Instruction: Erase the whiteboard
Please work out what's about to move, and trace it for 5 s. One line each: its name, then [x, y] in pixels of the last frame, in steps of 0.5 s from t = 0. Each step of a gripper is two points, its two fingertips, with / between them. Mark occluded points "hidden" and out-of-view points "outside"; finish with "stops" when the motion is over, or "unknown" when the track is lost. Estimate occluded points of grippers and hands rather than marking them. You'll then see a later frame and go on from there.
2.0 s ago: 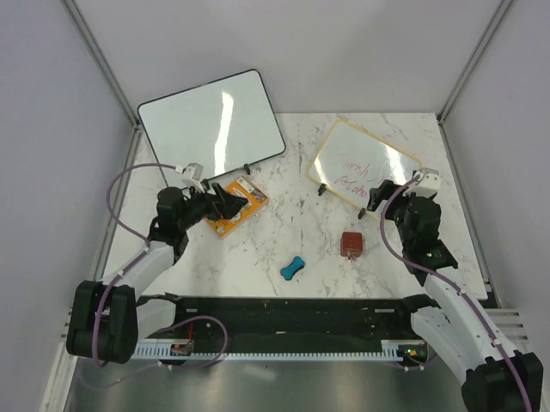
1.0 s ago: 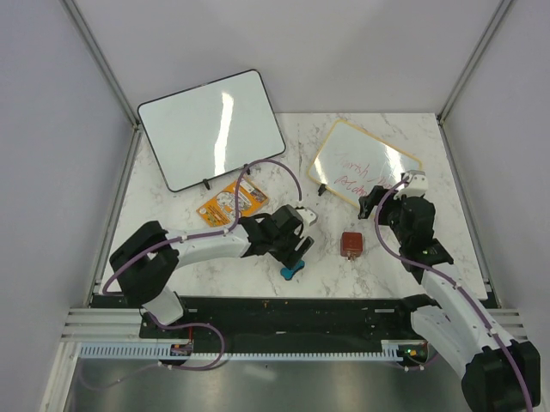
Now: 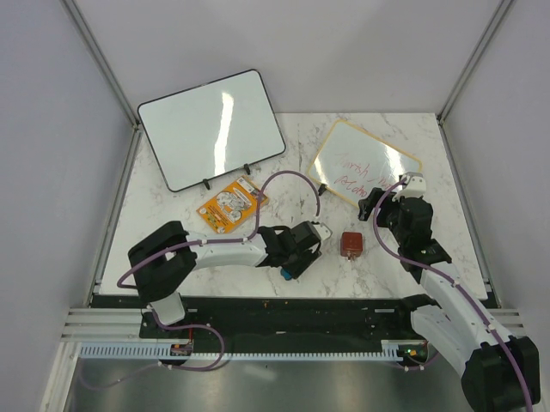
blue bone-shaped eraser: [292, 268] [292, 265] hidden hidden [315, 176] [324, 171] [328, 164] [324, 153] [328, 157] [330, 160] [327, 167]
robot's left gripper: [290, 259]/[300, 271] [296, 261]/[296, 261] [314, 227]/[314, 227] [320, 185]/[320, 185] [319, 172]/[319, 172] [330, 167]/[330, 167] [335, 157]/[335, 158] [328, 147]/[328, 147] [334, 150]/[334, 150] [334, 157]/[334, 157] [331, 163]/[332, 163]
robot's right gripper: [360, 201]/[387, 204] [361, 201]/[388, 205] [386, 178]/[412, 189] [413, 157]/[433, 173] [403, 167]/[415, 179] [402, 164]/[406, 168] [399, 164]/[399, 164] [399, 174]/[399, 174] [399, 174]/[399, 174] [401, 169]/[401, 169] [402, 176]/[402, 176]

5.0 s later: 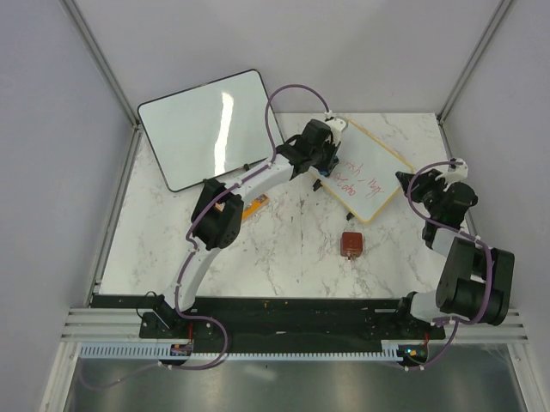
blue bone-shaped eraser: [327, 167] [328, 169] [327, 171] [328, 171] [328, 173] [327, 178] [327, 181] [326, 181] stops
yellow-framed whiteboard: [359, 169] [360, 170] [359, 168] [360, 169] [362, 171] [374, 162] [378, 161] [386, 163] [389, 165] stops
robot's left gripper: [331, 163]/[332, 163] [331, 165]/[332, 165] [331, 168]/[331, 168] [331, 168]/[331, 169] [332, 169]/[332, 169] [332, 175]/[332, 175] [330, 178]/[330, 178] stops
robot's right gripper: [402, 176]/[402, 176] [402, 178]/[402, 178] [401, 172]/[401, 172] [401, 176]/[401, 176] [402, 179]/[402, 179] [412, 168]/[412, 168] [414, 169]/[414, 169] [421, 170]/[424, 171] [420, 185]/[434, 190] [411, 187]/[439, 196] [390, 199]/[417, 203]

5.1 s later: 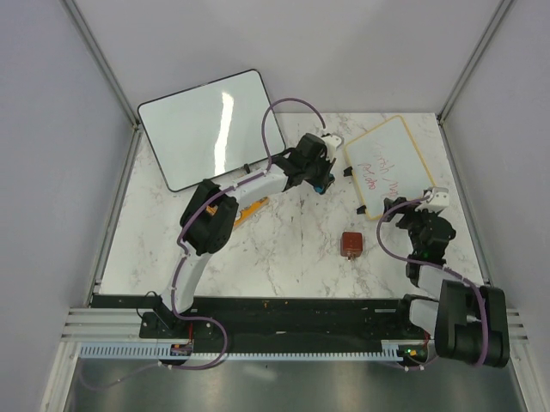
robot's right gripper: [386, 198]/[413, 201] [369, 209]/[396, 208] [370, 195]/[398, 193] [370, 197]/[397, 195] [370, 197]/[397, 195] [370, 197]/[397, 195] [369, 205]/[397, 202] [370, 210]/[397, 207] [376, 199]/[404, 195] [381, 174]/[408, 166] [401, 170]/[430, 164]

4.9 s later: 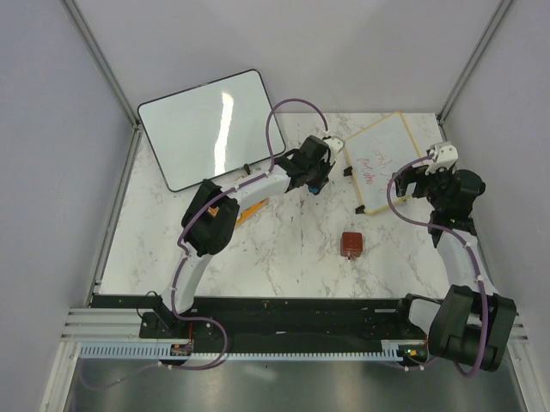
blue bone-shaped eraser: [317, 185] [318, 186] [319, 187] [323, 189] [330, 184] [336, 177] [340, 175] [360, 173] [371, 174] [395, 188] [392, 184]
robot's left gripper: [321, 181]/[322, 181] [323, 183]/[324, 183] [323, 184]/[323, 184] [328, 186]/[328, 186] [334, 182]/[334, 182] [340, 172]/[340, 172] [343, 172]/[344, 172] [362, 169]/[363, 169] [372, 171]/[372, 172] [398, 189]/[398, 189] [390, 179]/[390, 179]
robot's right gripper: [394, 174]/[423, 168] [438, 149]/[463, 149] [429, 176]/[444, 177] [415, 185]/[424, 185] [412, 179]/[419, 179] [405, 179]/[406, 179] [407, 184]/[407, 184] stops

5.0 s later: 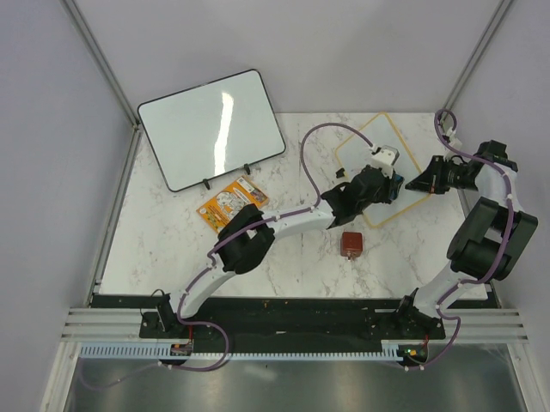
blue bone-shaped eraser: [394, 186] [368, 161] [372, 172] [394, 205] hidden [382, 208] hidden hidden [390, 197] [393, 207] [384, 214]
robot's left gripper: [393, 183]/[393, 183] [368, 158]/[368, 158] [373, 170]/[373, 170] [395, 204]/[395, 204] [401, 214]/[401, 214] [383, 204]/[383, 204] [356, 188]/[356, 188] [365, 192]/[366, 192] [389, 196]/[389, 196] [396, 212]/[396, 212] [381, 211]/[382, 211]

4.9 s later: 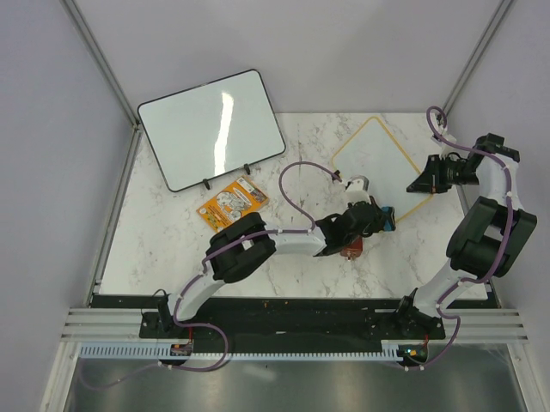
blue bone-shaped eraser: [388, 219] [370, 199] [355, 183] [353, 175] [358, 173] [371, 181] [368, 191] [353, 188] [346, 181] [367, 158] [367, 152]
robot's left gripper: [385, 214]/[385, 214] [367, 195]/[367, 195] [347, 176]/[347, 176] [349, 167]/[349, 167] [359, 172]/[359, 172] [379, 179]/[379, 179] [364, 192]/[364, 192] [349, 186]/[349, 186] [343, 179]/[343, 179] [369, 159]/[369, 159] [373, 144]/[373, 144]

